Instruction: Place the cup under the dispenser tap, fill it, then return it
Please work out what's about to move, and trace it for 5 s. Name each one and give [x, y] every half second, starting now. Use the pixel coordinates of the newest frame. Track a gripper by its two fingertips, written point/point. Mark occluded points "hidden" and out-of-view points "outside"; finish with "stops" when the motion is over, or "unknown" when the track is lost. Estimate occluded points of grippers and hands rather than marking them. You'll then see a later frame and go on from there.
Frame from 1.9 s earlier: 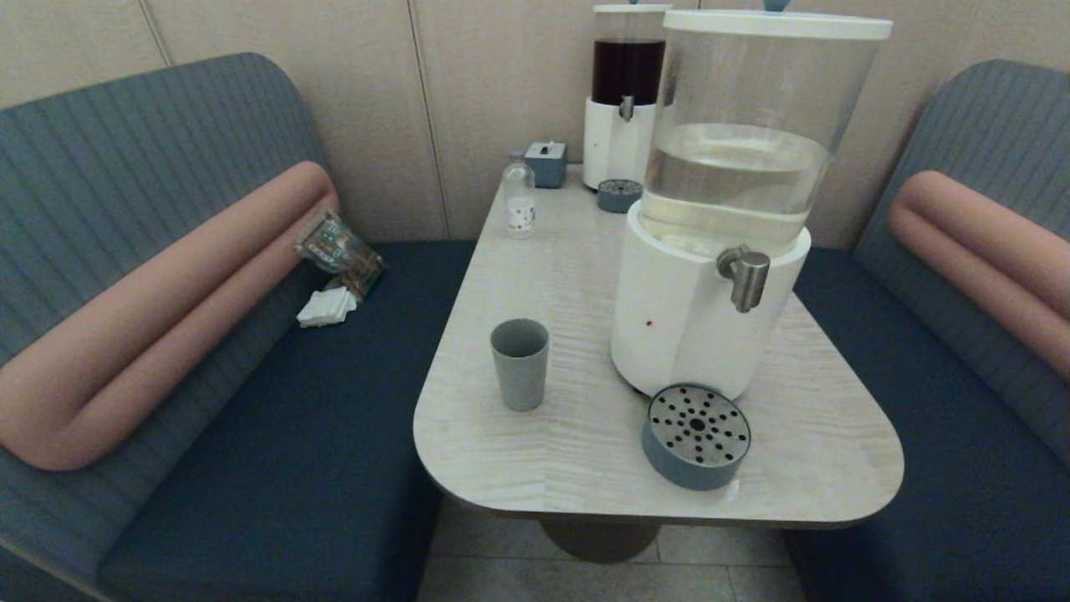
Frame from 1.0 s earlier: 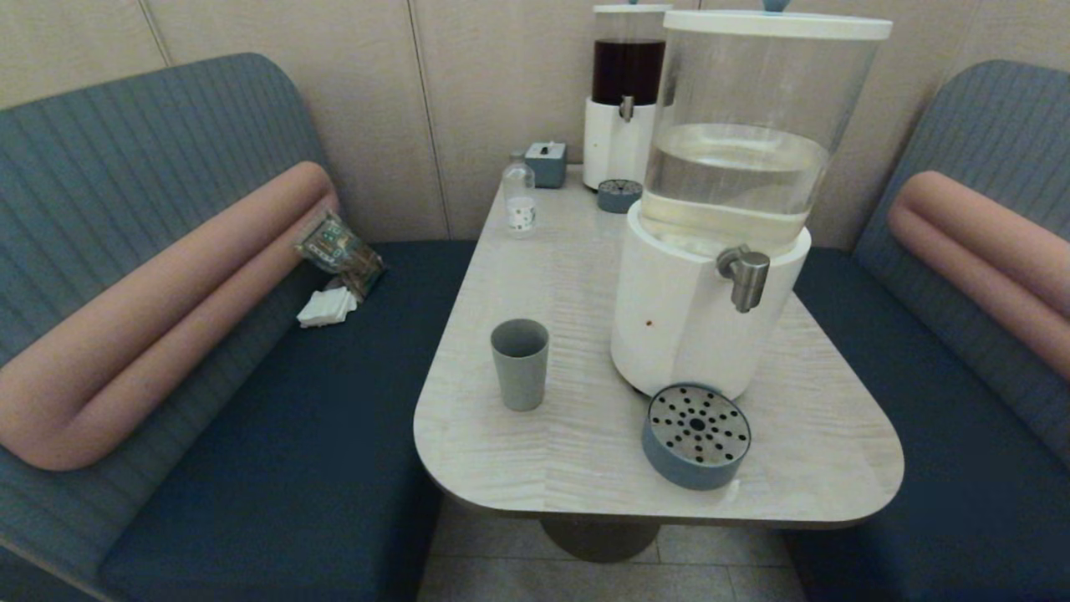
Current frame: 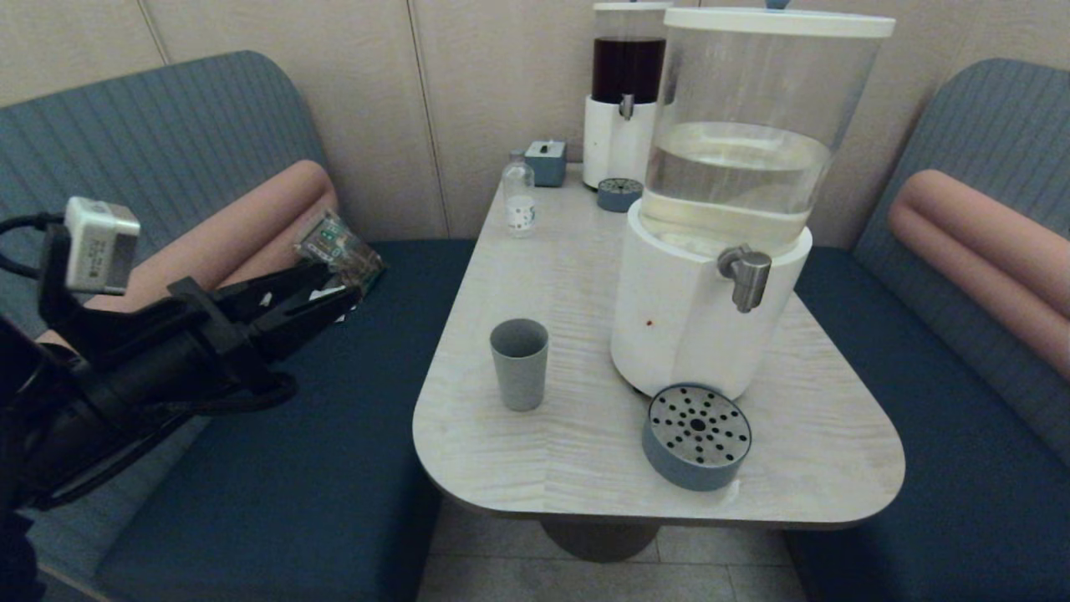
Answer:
gray cup: [520, 365] [520, 365] [520, 365] [520, 365] [520, 359] [518, 353] [528, 344] [567, 336] [640, 340] [677, 356] [692, 367]
robot's left gripper: [321, 266]/[349, 285] [393, 326]/[429, 366] [445, 343]/[471, 393] [481, 351]/[508, 400] [497, 331]/[529, 374] [512, 332]/[539, 366] [518, 335]/[539, 360] [574, 318]/[600, 349] [643, 314]/[673, 351] [685, 346]/[715, 384] [693, 360]/[722, 398]

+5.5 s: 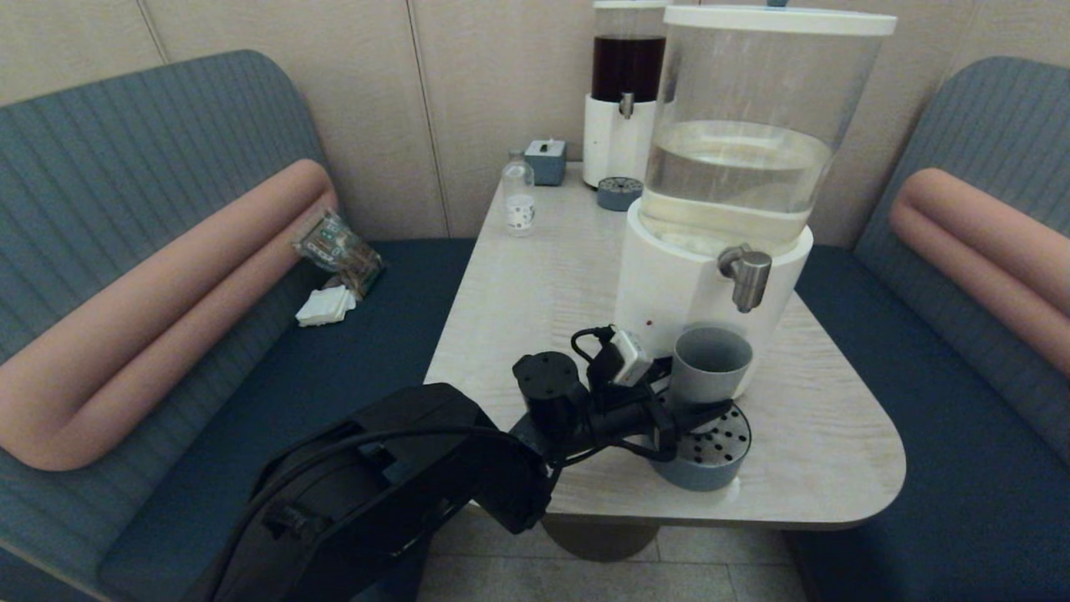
robot's left gripper: [696, 358]/[725, 397] [691, 354]/[732, 408] [681, 360]/[727, 421] [657, 379]/[705, 447] [617, 371]/[654, 419] [530, 272]/[532, 273] [113, 107]/[115, 107] outside outside outside outside

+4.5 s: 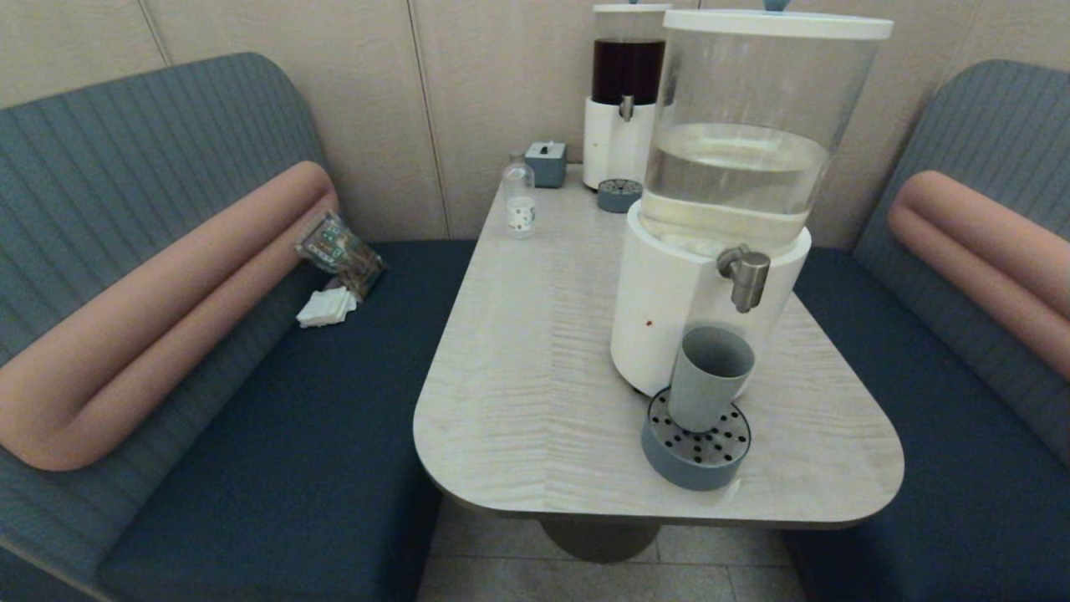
robot's right gripper: outside outside outside outside outside [927, 225]/[930, 224] [792, 233]/[794, 233] [769, 251]/[771, 251] [750, 247]/[752, 247] [734, 244]/[736, 244] [722, 246]/[724, 246]

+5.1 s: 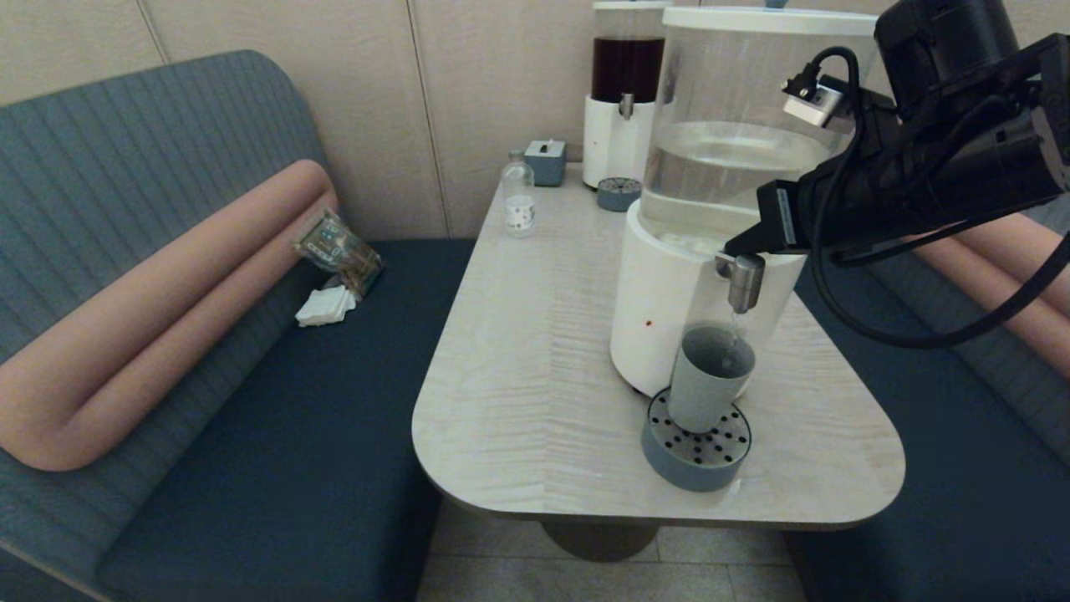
robot's right gripper: [723, 246]/[725, 246] [768, 216]/[769, 216] [893, 201]/[895, 202] outside outside outside outside outside outside outside outside

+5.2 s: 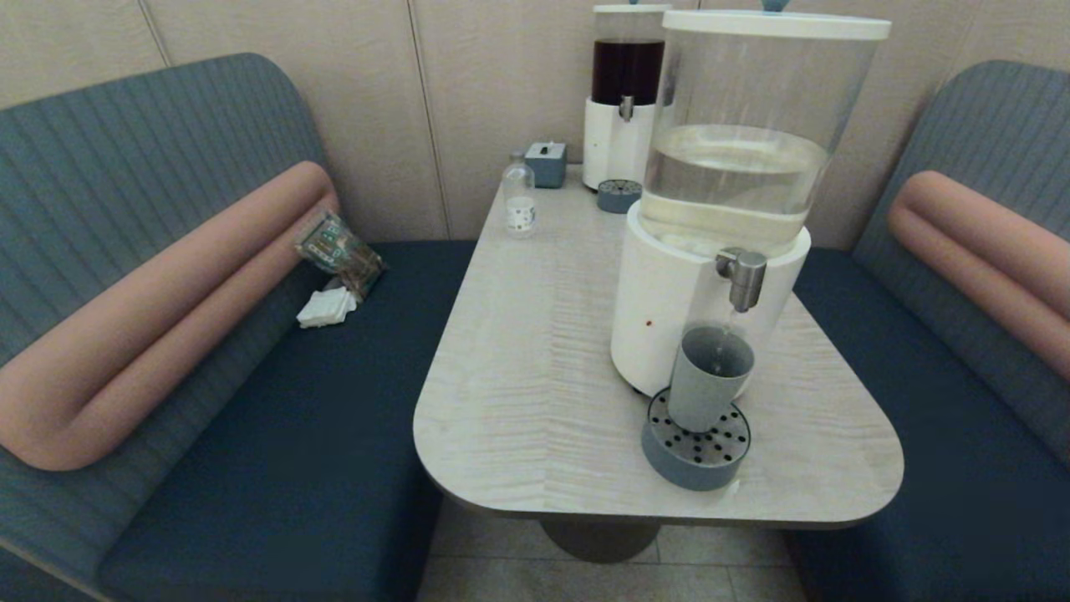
robot's right gripper: outside outside [974, 230]/[977, 230] [822, 187]/[825, 187] [742, 224]/[744, 224] [722, 244]/[724, 244] [709, 246]/[712, 245] [711, 245]/[713, 245] [719, 243]/[721, 243] [727, 248]/[729, 247] [727, 248]/[729, 248]

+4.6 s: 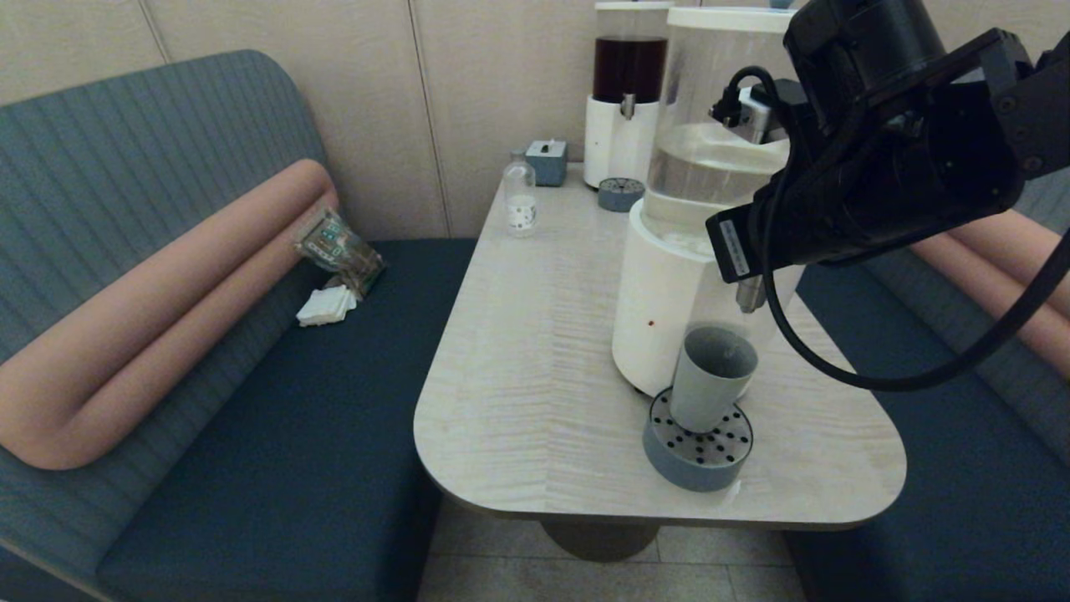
robot's right gripper: [726, 248]/[728, 248] [728, 248]/[730, 247] [738, 246]/[740, 245] [741, 241]/[743, 240] [746, 184]/[748, 183] [1040, 118]/[1043, 118] outside outside outside outside outside

